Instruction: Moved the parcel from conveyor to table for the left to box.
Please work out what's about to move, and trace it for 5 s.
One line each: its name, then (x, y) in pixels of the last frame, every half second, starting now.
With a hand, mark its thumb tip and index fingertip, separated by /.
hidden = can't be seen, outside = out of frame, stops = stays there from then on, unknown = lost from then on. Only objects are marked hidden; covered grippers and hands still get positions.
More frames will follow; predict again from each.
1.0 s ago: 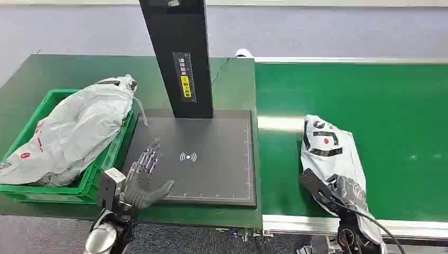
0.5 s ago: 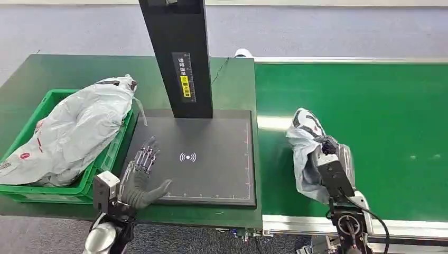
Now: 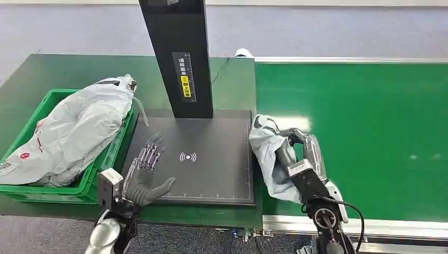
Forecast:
white parcel with black logo: (283, 161) (272, 161) (255, 163) (239, 166) (223, 169) (220, 176) (218, 183) (216, 187) stops
left robot hand: (174, 179)/(159, 134) (177, 181)/(165, 135) (170, 172)/(155, 131) (163, 163)/(145, 127) (155, 154)/(135, 122) (159, 153)/(139, 120) (163, 152)/(142, 118) (167, 155)/(146, 117) (167, 158)/(146, 118) (186, 184)/(174, 129) (210, 212)/(215, 163)
right robot hand: (279, 142)/(276, 133) (260, 144)/(259, 131) (235, 157)/(232, 143) (210, 171)/(205, 155) (185, 185)/(178, 166) (183, 194)/(173, 174) (181, 203)/(169, 182) (186, 210)/(169, 163) (197, 196)/(191, 131) (225, 171)/(242, 107) (244, 159)/(271, 97)

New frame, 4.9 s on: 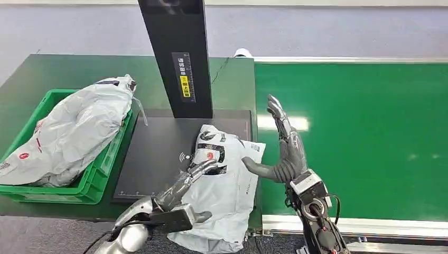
white parcel with black logo: (216, 189) (217, 187) (218, 184) (192, 161) (157, 141) (109, 122) (68, 105) (63, 98) (80, 111) (85, 113) (88, 114)
left robot hand: (211, 214)/(216, 162) (209, 205)/(214, 165) (202, 199)/(214, 173) (175, 174)/(177, 152) (141, 158)/(135, 136) (94, 153)/(86, 127) (54, 145)/(44, 117) (59, 98)/(41, 80) (76, 99)/(62, 87) (81, 100)/(69, 89) (86, 99)/(71, 84)
right robot hand: (243, 159)/(270, 97) (246, 160)/(276, 98) (249, 161)/(279, 100) (254, 165)/(285, 104) (257, 166)/(289, 105) (257, 164)/(289, 104) (257, 163)/(290, 103) (258, 166)/(289, 106) stops

